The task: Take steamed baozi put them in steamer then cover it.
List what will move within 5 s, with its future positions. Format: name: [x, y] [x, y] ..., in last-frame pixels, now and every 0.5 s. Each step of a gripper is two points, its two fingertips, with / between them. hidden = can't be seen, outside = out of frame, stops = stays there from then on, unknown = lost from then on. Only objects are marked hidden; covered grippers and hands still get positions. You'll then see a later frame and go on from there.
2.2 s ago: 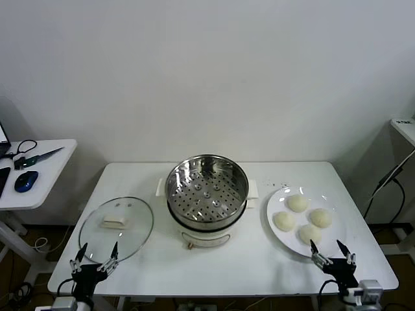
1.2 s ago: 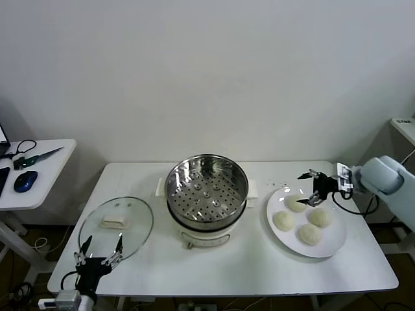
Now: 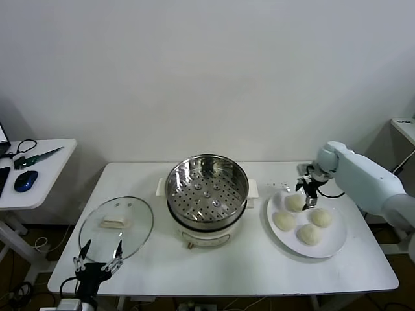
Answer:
white baozi: [296, 203] [294, 201] [279, 170] [248, 160] [216, 174] [210, 176] stops
robot's right gripper: [299, 201]/[304, 220] [299, 203]/[302, 218] [276, 161]/[283, 176] [218, 165]/[235, 173] [208, 182]/[225, 184] [202, 182]/[220, 184] [208, 166]/[232, 172] [277, 169]/[293, 189] [294, 206]/[299, 229] [291, 215]/[293, 237] [286, 218]/[287, 235]

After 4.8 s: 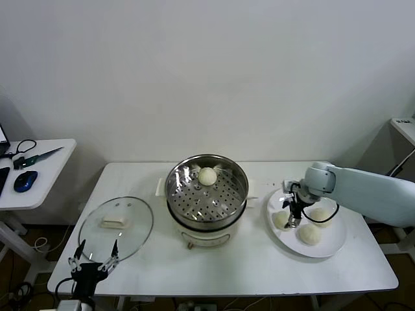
white baozi: [284, 221] [280, 218] [277, 195] [254, 186] [219, 187] [190, 189] [189, 190] stops
robot's left gripper: [88, 252]/[119, 251] [90, 252]/[120, 251] [89, 250]/[120, 249] [91, 244]/[122, 244] [88, 245]/[119, 244] [88, 246]/[119, 245] [88, 245]/[120, 244] [88, 244]/[119, 243] [87, 244]/[118, 243] [86, 249]/[118, 247] [86, 249]/[118, 247]
robot's right gripper: [287, 217]/[288, 236] [282, 216]/[284, 232] [279, 193]/[282, 209] [239, 154]/[243, 171] [198, 172]/[202, 190] [189, 186]/[193, 202] [190, 180]/[194, 202] [254, 170]/[261, 192] [306, 207]/[313, 230] [314, 226]/[321, 249] [311, 231]/[316, 252]

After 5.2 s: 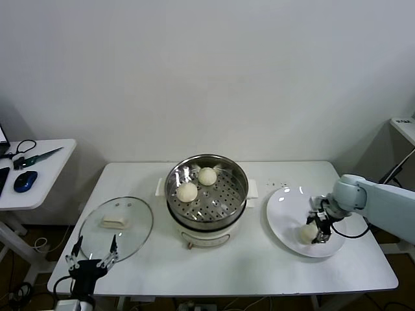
white baozi: [310, 233] [278, 218] [246, 203] [213, 187] [206, 207] [205, 211] stops
robot's right gripper: [311, 233]/[315, 251] [299, 199]/[306, 216] [238, 160]/[255, 173] [206, 194]/[225, 198] [199, 213]/[218, 215] [197, 210]/[223, 212] [257, 168]/[280, 182] [316, 186]/[328, 208] [326, 209]/[334, 230] [323, 215]/[329, 236] [323, 216]/[327, 232]

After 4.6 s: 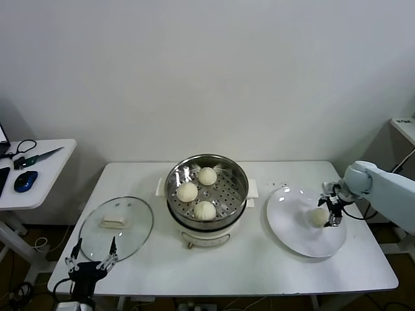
white baozi: [321, 218] [319, 213] [279, 165] [239, 174] [230, 180] [228, 186] [226, 192] stops
robot's left gripper: [85, 250]/[117, 248] [86, 249]/[117, 247] [89, 246]/[121, 244] [87, 245]/[119, 244] [87, 245]/[119, 244] [84, 245]/[116, 243] [80, 237]/[114, 236] [85, 233]/[118, 233] [87, 234]/[119, 236] [79, 228]/[105, 237] [102, 233]/[111, 244]
robot's right gripper: [323, 215]/[328, 235] [320, 212]/[324, 228] [277, 163]/[280, 181] [238, 171]/[241, 190] [234, 188]/[237, 206] [229, 185]/[232, 208] [232, 143]/[227, 167] [269, 124]/[250, 141] [314, 170]/[291, 178] [332, 229]/[307, 232] [332, 247]/[307, 249]

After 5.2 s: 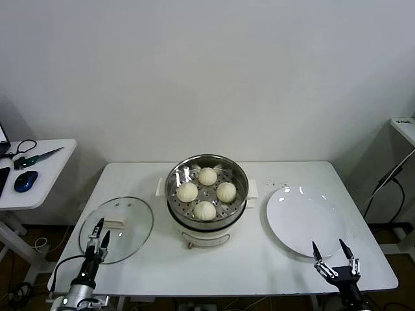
glass lid with white handle: [116, 230] [116, 230] [114, 228] [111, 226] [98, 213] [109, 190] [147, 186] [175, 186] [202, 185] [207, 187] [207, 187]
robot's left gripper: [104, 230]/[111, 242] [105, 220]/[110, 232] [109, 219]/[112, 228] [110, 223]/[111, 225] [93, 209]/[94, 211] [90, 178]/[92, 179] [142, 174]/[144, 176] [188, 171]/[189, 173] [202, 174]/[203, 176] [202, 177]/[202, 178] [202, 178]/[202, 180]
robot's right gripper: [334, 250]/[308, 252] [338, 256]/[311, 257] [339, 256]/[312, 257] [339, 255]/[312, 256] [343, 253]/[316, 253] [342, 254]/[314, 255] [341, 252]/[314, 253] [344, 251]/[317, 251] stops

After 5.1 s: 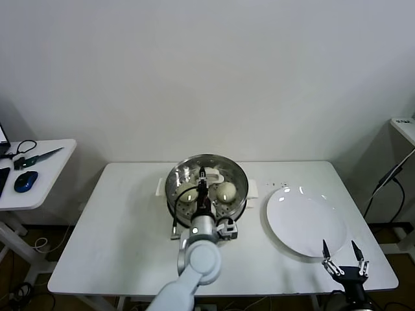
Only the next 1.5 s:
robot's left gripper: [203, 178]/[203, 181] [196, 177]/[202, 192] [140, 171]/[166, 185] [108, 216]/[136, 219]
robot's right gripper: [346, 251]/[318, 250] [342, 250]/[315, 249] [338, 244]/[311, 244] [332, 243]/[306, 244]

